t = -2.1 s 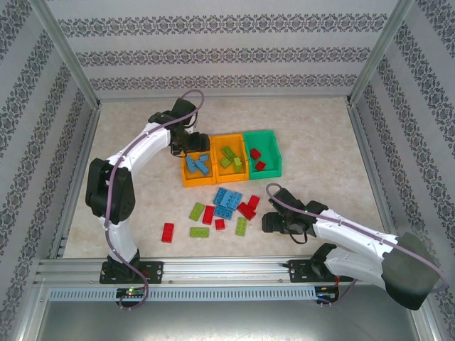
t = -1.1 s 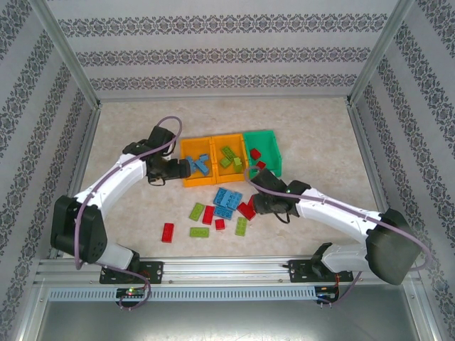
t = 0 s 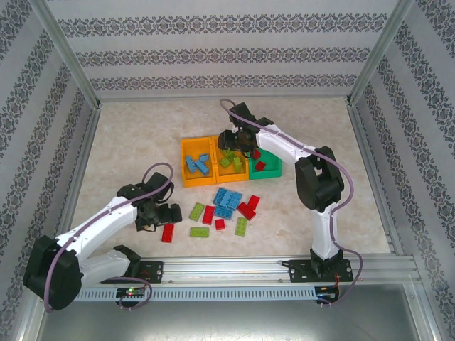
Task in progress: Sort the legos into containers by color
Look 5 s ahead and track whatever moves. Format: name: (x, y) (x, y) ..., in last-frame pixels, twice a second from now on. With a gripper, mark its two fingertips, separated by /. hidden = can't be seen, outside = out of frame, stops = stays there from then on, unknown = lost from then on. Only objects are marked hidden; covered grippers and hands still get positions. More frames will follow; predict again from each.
long red brick: (168, 232) (168, 232) (167, 232) (185, 200) (236, 151) (257, 152) (267, 163) stops
short red brick: (253, 202) (253, 202) (253, 202) (253, 202) (253, 202) (253, 202) (253, 202) (253, 202) (254, 202) (258, 183) (261, 158)
robot's left gripper: (150, 224)/(175, 219) (153, 236)/(174, 231) (163, 232)/(172, 230) (178, 205)/(186, 203) (236, 142)/(243, 141) (254, 143)/(264, 141) (245, 143)/(266, 140) (222, 148)/(245, 147) (210, 152)/(234, 151) (198, 155)/(222, 156) (190, 177)/(212, 179)
robot's right gripper: (223, 145)/(235, 147) (226, 142)/(241, 144) (254, 140)/(270, 145) (273, 168)/(290, 173) (274, 194)/(290, 199) (266, 198)/(282, 202) (254, 196)/(270, 201) (246, 197)/(261, 201) (251, 199)/(258, 201) (264, 166)/(271, 169) (264, 144)/(272, 146)

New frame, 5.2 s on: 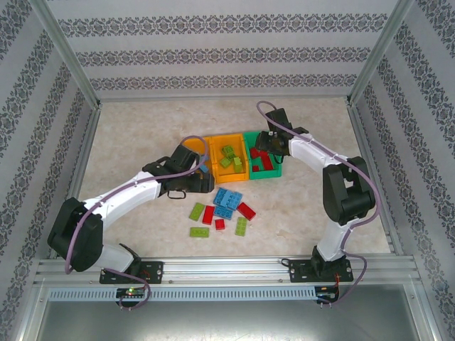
long red brick: (246, 211) (246, 211) (246, 211) (246, 211) (253, 204) (265, 171) (262, 153) (262, 159) stops
robot's left gripper: (189, 183)/(210, 185) (184, 188)/(206, 189) (172, 186)/(197, 186) (171, 187)/(196, 187) (170, 189)/(195, 188) (173, 189)/(198, 189) (177, 192)/(201, 193) (179, 193)/(202, 195) (179, 195)/(200, 196) (172, 199)/(194, 199) (169, 198)/(192, 199)
robot's right gripper: (261, 144)/(271, 147) (248, 153)/(269, 152) (242, 201)/(261, 192) (238, 214)/(254, 204) (246, 206)/(253, 203) (263, 172)/(271, 173) (260, 145)/(270, 147) (248, 158)/(266, 158) (241, 198)/(258, 196) (237, 220)/(254, 221) (238, 224)/(253, 226)

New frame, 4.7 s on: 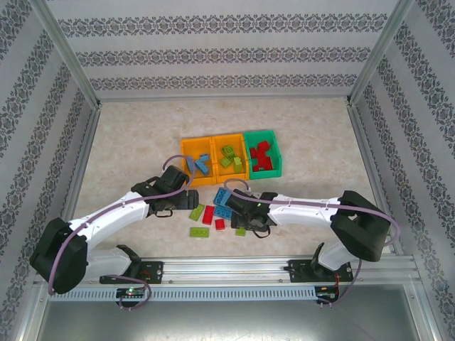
long green brick: (241, 227) (243, 231) (243, 232) (244, 233) (245, 235) (248, 226) (244, 209) (238, 189) (236, 168) (235, 151) (235, 151)
robot's left gripper: (171, 199)/(193, 199) (169, 198)/(192, 199) (170, 199)/(192, 199) (171, 200)/(194, 202) (174, 200)/(196, 202) (172, 200)/(195, 202) (170, 200)/(193, 203) (168, 202)/(191, 204) (173, 206)/(194, 209) (179, 212)/(199, 217) (179, 214)/(198, 219)
robot's right gripper: (238, 223)/(255, 224) (241, 225)/(253, 226) (238, 223)/(259, 227) (235, 228)/(254, 236) (244, 232)/(251, 235) (247, 224)/(253, 227) (238, 205)/(245, 207) (235, 176)/(241, 177) (233, 150)/(239, 150) (229, 149)/(244, 151) (236, 150)/(254, 152)

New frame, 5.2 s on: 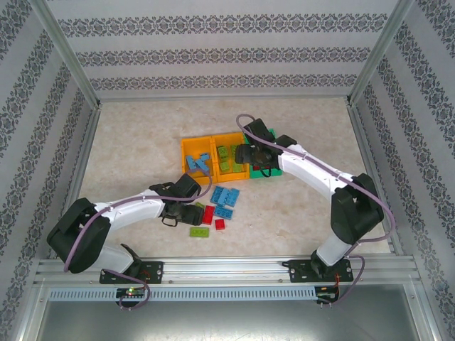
long green brick: (197, 212) (196, 211) (194, 210) (193, 210) (193, 210) hidden hidden hidden hidden (226, 154) (228, 157)
robot's left gripper: (179, 214)/(198, 219) (180, 213)/(196, 218) (184, 207)/(202, 214) (189, 200)/(205, 208) (186, 202)/(202, 209) (186, 205)/(202, 213) (190, 207)/(198, 211) (197, 191)/(203, 193) (227, 150)/(233, 152) (222, 148)/(239, 148) (193, 137)/(216, 133)
robot's right gripper: (242, 156)/(260, 158) (247, 158)/(265, 160) (250, 160)/(268, 163) (253, 161)/(271, 165) (252, 162)/(270, 166) (252, 162)/(271, 166) (254, 162)/(272, 166) (252, 170)/(272, 172) (253, 192)/(273, 188) (229, 218)/(243, 203) (191, 238)/(197, 219)

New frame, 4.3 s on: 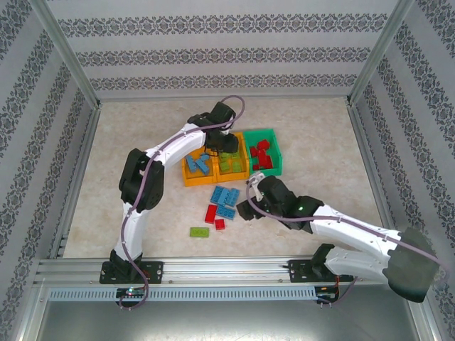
long green brick: (225, 153) (227, 156) (230, 158) (230, 158) hidden (230, 158) stops
long green brick: (200, 232) hidden hidden hidden hidden hidden hidden hidden (232, 156) stops
robot's left gripper: (224, 148)/(233, 149) (214, 144)/(237, 143) (170, 151)/(192, 143) (168, 156)/(190, 148) (163, 159)/(185, 150) (160, 173)/(183, 165) (179, 199)/(203, 200) (191, 213)/(212, 216) (197, 214)/(216, 218) (197, 215)/(213, 217) (199, 211)/(216, 214)
robot's right gripper: (240, 205)/(258, 195) (199, 229)/(208, 210) (191, 241)/(196, 223) (195, 237)/(197, 226) (194, 222)/(197, 216) (216, 164)/(221, 160) (229, 152)/(235, 151) (228, 152)/(242, 150) (231, 145)/(247, 144) (250, 154)/(268, 154) (258, 158)/(276, 158)

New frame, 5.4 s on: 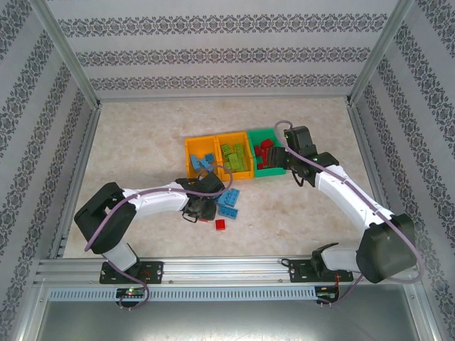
long red brick: (205, 212) hidden hidden hidden (276, 157) (276, 157) (276, 157) (276, 157) hidden (276, 157) (276, 157)
robot's left gripper: (201, 213)/(210, 215) (209, 200)/(215, 201) (257, 148)/(263, 149) (258, 144)/(273, 143) (234, 134)/(258, 134) (188, 146)/(212, 143) (177, 152)/(202, 149) (172, 165)/(197, 165) (194, 190)/(217, 197) (202, 198)/(220, 204) (211, 196)/(227, 199)
robot's right gripper: (272, 156)/(291, 157) (278, 171)/(296, 173) (272, 202)/(289, 204) (259, 220)/(275, 219) (210, 222)/(229, 219) (209, 231)/(226, 228) (215, 225)/(224, 224) (227, 190)/(235, 190) (267, 149)/(274, 151) (264, 143)/(273, 144) (263, 144)/(275, 145)

